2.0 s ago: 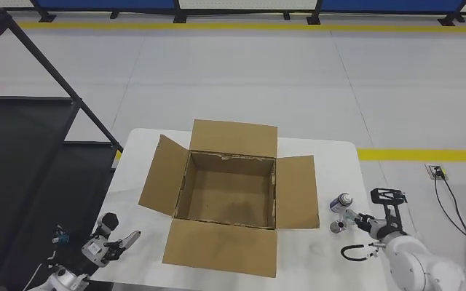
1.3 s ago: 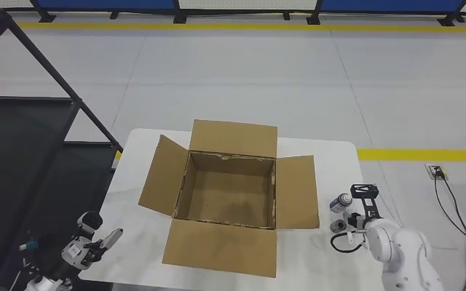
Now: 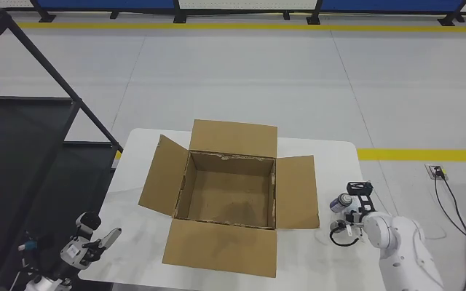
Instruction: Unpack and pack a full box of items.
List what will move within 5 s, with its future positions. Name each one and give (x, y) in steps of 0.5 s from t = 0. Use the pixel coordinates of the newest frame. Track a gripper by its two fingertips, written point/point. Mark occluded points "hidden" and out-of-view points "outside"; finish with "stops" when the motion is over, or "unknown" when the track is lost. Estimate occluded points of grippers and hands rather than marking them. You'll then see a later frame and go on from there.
white bottle: (349, 214) (352, 187) hidden hidden hidden hidden hidden (222, 198) stops
small metal cylinder: (338, 226) (338, 226) (338, 226) (338, 226) (338, 226) (338, 226) (338, 226) (338, 226) (338, 226) (338, 226) (365, 203)
robot's left gripper: (91, 213)/(120, 231) (88, 211)/(117, 231) (56, 197)/(89, 220) stops
robot's right gripper: (348, 214)/(357, 214) (368, 190)/(377, 193) (290, 175)/(300, 172) (223, 182)/(231, 177) (222, 195)/(229, 191) (205, 202)/(234, 182) (208, 190)/(246, 167) (329, 200)/(378, 195) (327, 227)/(362, 229) (328, 223)/(350, 225) (350, 199)/(359, 200)

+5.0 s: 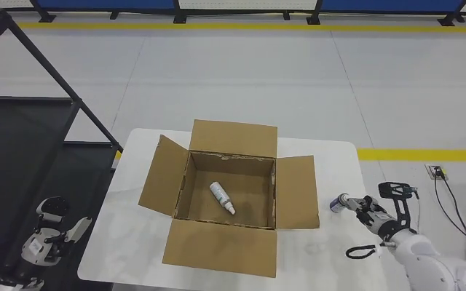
small metal cylinder: (365, 203) (293, 181) hidden hidden hidden (236, 189) stops
blue spray can: (341, 203) (341, 203) (341, 203) (341, 203) (341, 203) (341, 203) (341, 203) (341, 203) (318, 199) (280, 194) (256, 193)
robot's right gripper: (350, 199)/(359, 200) (281, 176)/(291, 173) (233, 181)/(240, 177) (232, 188)/(241, 183) (219, 180)/(238, 170) (302, 175)/(354, 170) (338, 195)/(382, 200) (326, 198)/(363, 201) (349, 183)/(360, 185) (290, 185)/(302, 180) (241, 193)/(251, 187)

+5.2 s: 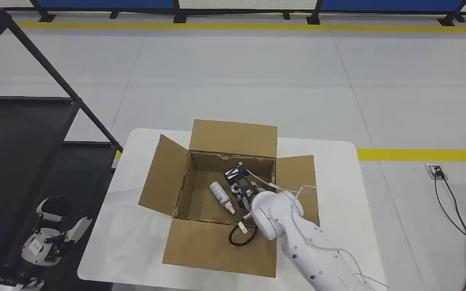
robot's left gripper: (57, 197)/(90, 220) (57, 197)/(90, 220) (75, 186)/(110, 209) (108, 185)/(135, 205) (151, 189)/(165, 198) (176, 193)/(193, 210) (195, 197)/(214, 211) (193, 195)/(211, 207) (198, 199)/(220, 208) (197, 195)/(215, 204) (152, 201)/(160, 213)
robot's right gripper: (241, 195)/(250, 189) (231, 201)/(261, 183) (278, 188)/(320, 178) (308, 188)/(346, 185) (306, 185)/(330, 189) (279, 190)/(296, 184) (256, 172)/(269, 174) (248, 172)/(267, 177) (242, 173)/(261, 176) (239, 168)/(260, 173) (260, 142)/(276, 152)

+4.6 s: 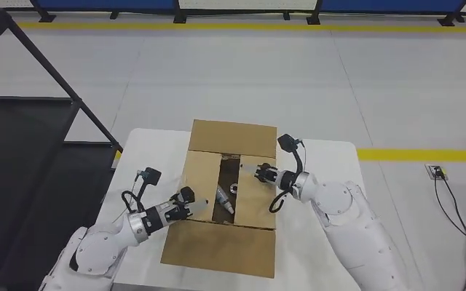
cardboard box: (226, 196) (226, 196) (226, 196) (226, 196) (228, 195) (230, 194) (235, 195) stops
robot's left gripper: (191, 192)/(207, 202) (143, 208)/(150, 218) (165, 250)/(171, 261) (173, 241)/(170, 254) (166, 217)/(151, 222) (173, 201)/(165, 206) (180, 196)/(180, 197) (184, 196)/(197, 198) (182, 193)/(194, 195) (144, 201)/(148, 196) (152, 210)/(154, 200)
robot's right gripper: (241, 165)/(262, 170) (259, 142)/(275, 152) (277, 121)/(288, 139) (271, 120)/(284, 141) (270, 115)/(274, 136) (263, 118)/(267, 134) (255, 134)/(265, 148) (245, 144)/(264, 163) (253, 157)/(269, 176) (258, 164)/(271, 178) (257, 164)/(270, 179)

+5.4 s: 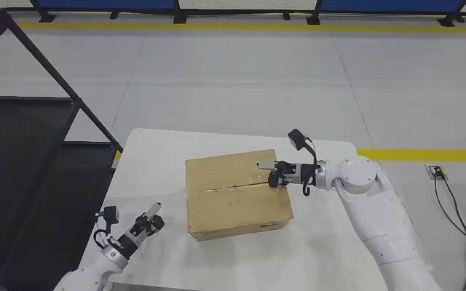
clear tape strip: (146, 199) (145, 196) (142, 192) (140, 195) (145, 192) (148, 184) (152, 180) (157, 178) (165, 174) (185, 171) (200, 169)
robot's left gripper: (159, 218)/(159, 203) (164, 200)/(152, 177) (145, 188)/(127, 171) (130, 195)/(109, 182) (117, 188)/(95, 182) (116, 178)/(98, 174) (126, 173)/(117, 171) (142, 169)/(144, 169) (172, 164)/(191, 168) (195, 164)/(224, 168) (213, 161)/(249, 168)
robot's right gripper: (258, 163)/(271, 179) (258, 163)/(271, 179) (260, 158)/(272, 176) (258, 155)/(270, 174) (260, 151)/(271, 171) (272, 152)/(276, 169) (273, 158)/(276, 176) (272, 157)/(278, 177) (271, 159)/(278, 179) (271, 160)/(277, 180) (275, 162)/(279, 181)

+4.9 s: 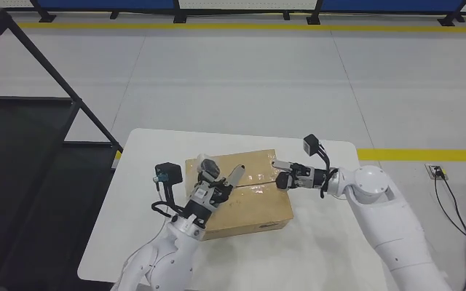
clear tape strip: (198, 169) (207, 171) (212, 176) (217, 181) (222, 186) (227, 186) (230, 186) (233, 186) stops
robot's left gripper: (210, 162)/(244, 168) (225, 160)/(263, 169) (232, 161)/(272, 169) (242, 167)/(285, 182) (248, 170)/(291, 184) (255, 171)/(298, 186) (261, 169)/(305, 186) (266, 169)/(310, 186) (272, 169)/(316, 188) (279, 169)/(324, 189) (285, 167)/(331, 187)
robot's right gripper: (274, 162)/(278, 181) (286, 164)/(286, 183) (293, 165)/(292, 184) (302, 167)/(298, 187) (310, 172)/(303, 191) (314, 173)/(306, 193) (316, 172)/(308, 192) (330, 169)/(317, 189) (351, 177)/(332, 195) (357, 180)/(336, 198) (357, 182)/(336, 199)

